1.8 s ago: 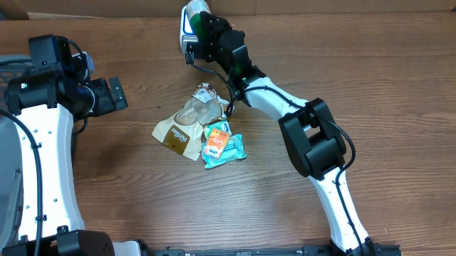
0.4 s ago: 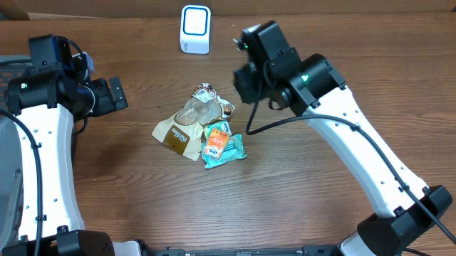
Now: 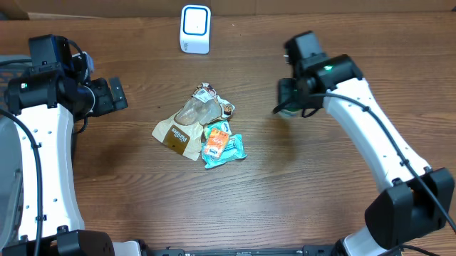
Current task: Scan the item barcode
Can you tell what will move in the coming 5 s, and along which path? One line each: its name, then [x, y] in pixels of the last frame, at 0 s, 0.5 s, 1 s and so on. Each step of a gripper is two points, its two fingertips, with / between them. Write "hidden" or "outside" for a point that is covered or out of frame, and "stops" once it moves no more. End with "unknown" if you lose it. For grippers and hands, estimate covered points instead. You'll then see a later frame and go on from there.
jar with green lid: [289, 106] [331, 122] [337, 121] [340, 120] [341, 119] [341, 119] [341, 119] [341, 119] hidden hidden [341, 119]
small orange packet: [216, 143] [216, 143] [216, 143] [216, 143] [216, 143] [216, 143] [215, 143] [212, 143] [224, 128] [239, 111] [251, 103]
robot's right gripper: [286, 101]/[306, 100] [327, 116]/[346, 121] [328, 112]/[360, 123] [301, 95]/[336, 101] [243, 114]/[267, 121] [223, 139]/[238, 145] [220, 142]/[229, 145] [221, 142]/[221, 142] [218, 130]/[218, 130] [248, 106]/[248, 106] [257, 102]/[257, 102]

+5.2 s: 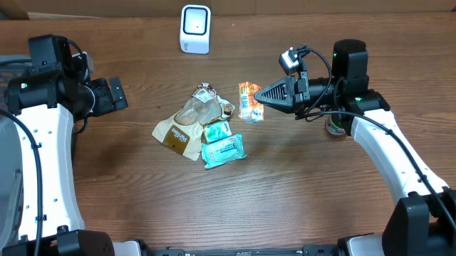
small orange packet: [251, 102] [223, 125] [226, 76] [208, 19] hidden [195, 10] [195, 9] hidden [220, 36] [256, 68] [292, 101]
robot's right gripper: [256, 99]/[256, 99] [230, 123]/[230, 123] [236, 69]/[236, 69] [217, 13]/[217, 13] [205, 8]/[205, 8] [199, 11]/[199, 11] [200, 12]/[200, 12] [200, 17]/[200, 17] [236, 41]/[236, 41] [286, 83]/[286, 83] [310, 113]/[311, 113]

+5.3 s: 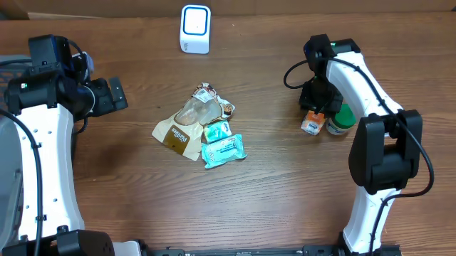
teal wipes pack: [224, 151] [224, 151] [224, 151] [223, 153] [235, 149] [248, 141] [254, 137] [253, 138] hidden hidden hidden
robot's right gripper: [309, 113]/[324, 117] [276, 106]/[293, 109] [211, 133]/[223, 132] [207, 160]/[217, 160] [240, 156]/[252, 155] [271, 136]/[283, 138] [257, 137]/[273, 137] [255, 145]/[268, 145] [260, 146]/[260, 146] [287, 137]/[287, 137] [300, 135]/[300, 135]

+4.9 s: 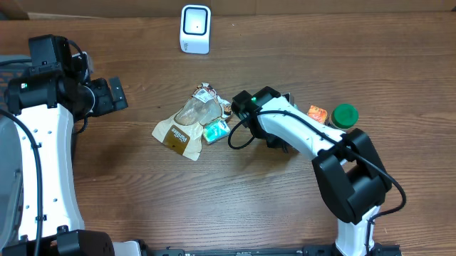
robot's right gripper: [302, 136]/[302, 136] [287, 138]/[292, 136] [279, 141]/[285, 139] [248, 147]/[255, 145] [262, 127]/[264, 127] [256, 135]/[257, 135] [256, 140]/[259, 140] [261, 135]/[262, 135] [257, 143]/[259, 143] [255, 146]/[260, 146] [254, 149]/[267, 148]

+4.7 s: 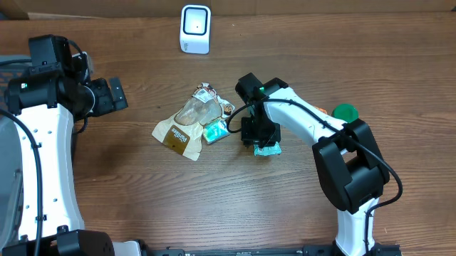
teal wipes pack: [265, 138] [266, 139] [267, 140] [267, 140] [267, 140] [266, 141] [266, 141] [268, 136] [269, 120] [264, 114] [256, 113]
robot's right gripper: [250, 146]/[262, 146] [255, 138]/[266, 137] [270, 149]/[273, 149] [268, 152]/[270, 152] [265, 154]/[271, 154] [261, 154]/[275, 153] [247, 146]/[256, 146] [257, 161]/[265, 160] [286, 128]/[293, 128] [270, 97]/[282, 98] [254, 110]/[266, 112]

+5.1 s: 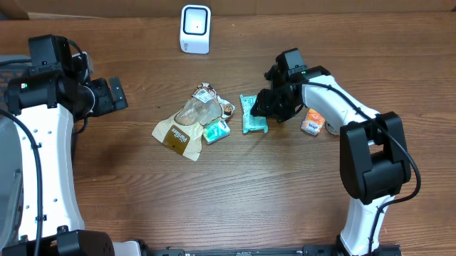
teal wipes pack: [254, 114] [253, 114] [252, 114] [256, 109] [258, 109] [259, 109] [258, 108] [253, 112] [253, 108] [257, 120] [246, 103]
robot's right gripper: [253, 114]/[265, 115] [252, 108]/[258, 109] [235, 128]/[241, 129] [258, 134]/[265, 136] [274, 117]/[286, 121] [274, 107]/[290, 113] [265, 110]/[275, 115] [264, 114]/[264, 114] [264, 103]/[264, 103] [273, 123]/[273, 123] [258, 103]/[258, 103]

